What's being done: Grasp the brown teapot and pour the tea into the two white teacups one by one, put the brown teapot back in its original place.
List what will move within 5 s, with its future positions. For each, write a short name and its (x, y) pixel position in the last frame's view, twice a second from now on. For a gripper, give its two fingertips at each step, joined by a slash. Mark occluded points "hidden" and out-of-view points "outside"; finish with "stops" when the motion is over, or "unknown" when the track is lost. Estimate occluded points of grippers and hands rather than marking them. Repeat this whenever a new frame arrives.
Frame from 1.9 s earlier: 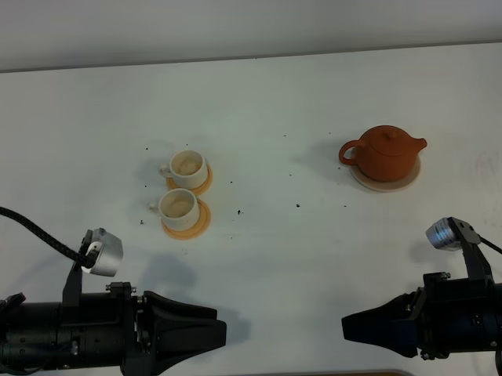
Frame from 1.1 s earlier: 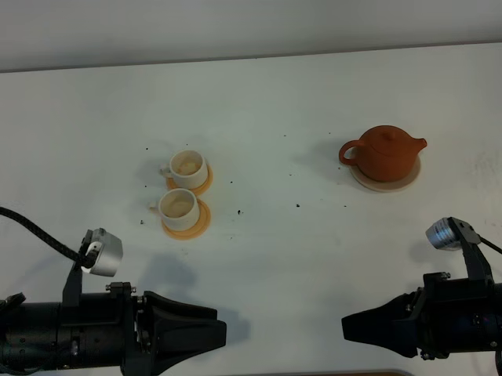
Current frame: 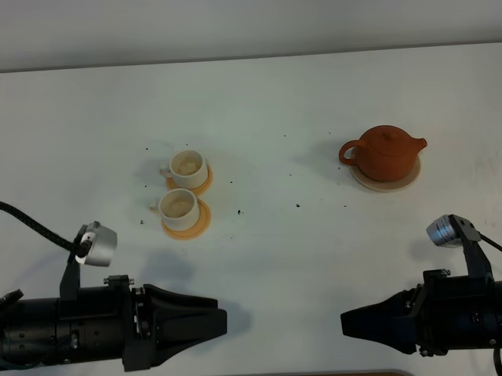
left gripper: (227, 322)/(218, 309) (233, 285)/(223, 273) (219, 274)/(208, 262) (72, 302)/(80, 272) outside outside outside outside outside outside outside
right gripper: (343, 327)/(342, 320) (331, 286)/(330, 279) (353, 267)/(351, 259) (426, 260)/(418, 237) (478, 266)/(475, 236) outside outside outside outside outside outside

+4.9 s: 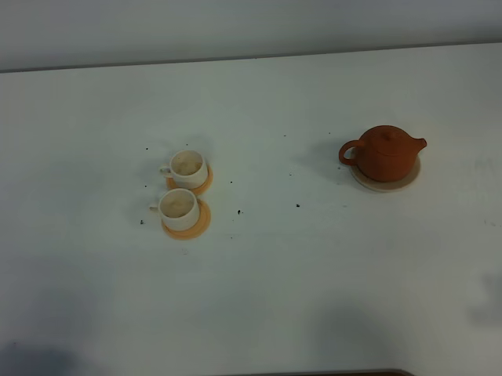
right gripper: outside outside outside (449, 237)/(442, 196) (415, 186)/(407, 156) (349, 124)/(355, 110) (319, 120)/(338, 113) (323, 142)/(343, 136) (324, 151)/(344, 145) (317, 158)/(337, 152) (309, 164)/(329, 159)

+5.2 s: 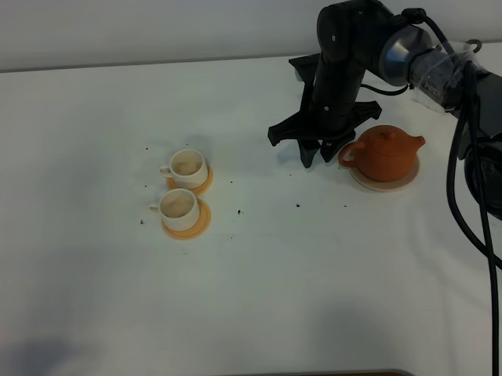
brown teapot: (384, 154) (384, 154) (384, 154) (384, 154) (384, 155) (389, 162) stops
right gripper: (307, 168)/(327, 162) (307, 169)/(327, 163) (314, 154)/(333, 146) (323, 161)/(341, 152) (330, 178)/(349, 168) (347, 199)/(366, 189) (352, 211)/(371, 200) (356, 216)/(375, 205) (360, 213)/(379, 203) (347, 186)/(369, 178) (372, 169)/(397, 166)

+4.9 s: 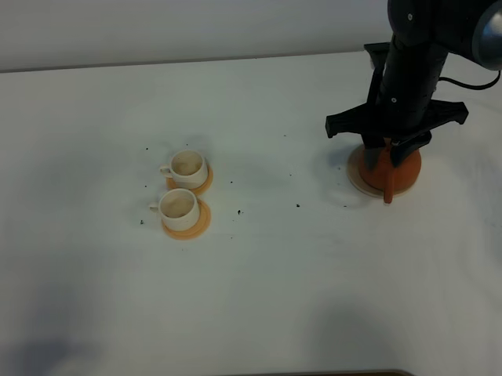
brown teapot: (390, 164) (390, 164) (390, 164) (388, 163) (387, 161) (387, 161) (384, 150) (349, 131) (289, 133) (238, 148) (224, 159)
right gripper: (369, 169)/(395, 166) (379, 173)/(404, 171) (379, 182)/(405, 180) (379, 187)/(403, 186) (385, 192)/(405, 189) (392, 191)/(405, 189) (394, 177)/(406, 174) (367, 159)/(378, 152) (313, 158)/(321, 150) (268, 167)/(274, 157) (256, 169)/(261, 159)

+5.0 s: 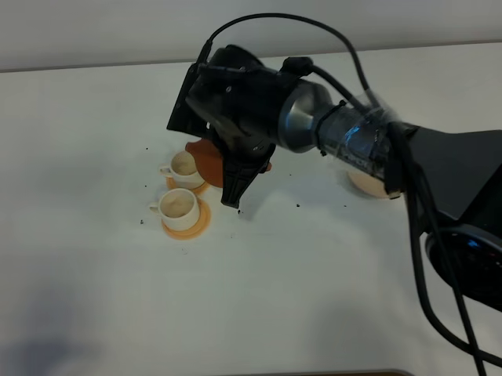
brown teapot: (224, 159) (227, 162) (226, 156) (225, 153) (224, 152) (224, 151) (220, 146) (219, 141) (220, 137) (221, 133) (222, 130)
right gripper: (256, 169)/(261, 159) (258, 167)/(262, 157) (257, 157)/(260, 146) (257, 151)/(258, 141) (258, 147)/(257, 137) (259, 143)/(257, 133) (256, 133)/(252, 123) (255, 125)/(250, 115) (254, 117)/(248, 107) (254, 109)/(247, 100) (253, 103)/(245, 95)

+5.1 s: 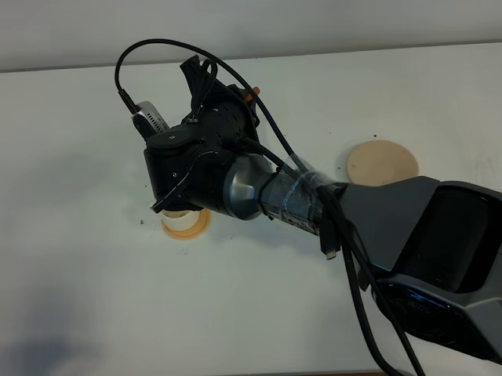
brown teapot: (222, 129) (222, 127) (222, 126) (220, 129) (219, 133) (217, 136) (220, 142) (241, 166) (229, 170) (220, 177) (213, 185)
right gripper: (253, 101)/(245, 93) (251, 97)/(243, 89) (249, 96)/(241, 89) (251, 107)/(245, 99) (253, 119)/(249, 110) (254, 133)/(252, 122) (251, 155)/(255, 145) (268, 183)/(274, 173) (260, 184)/(266, 174) (253, 184)/(257, 174) (248, 184)/(250, 173)

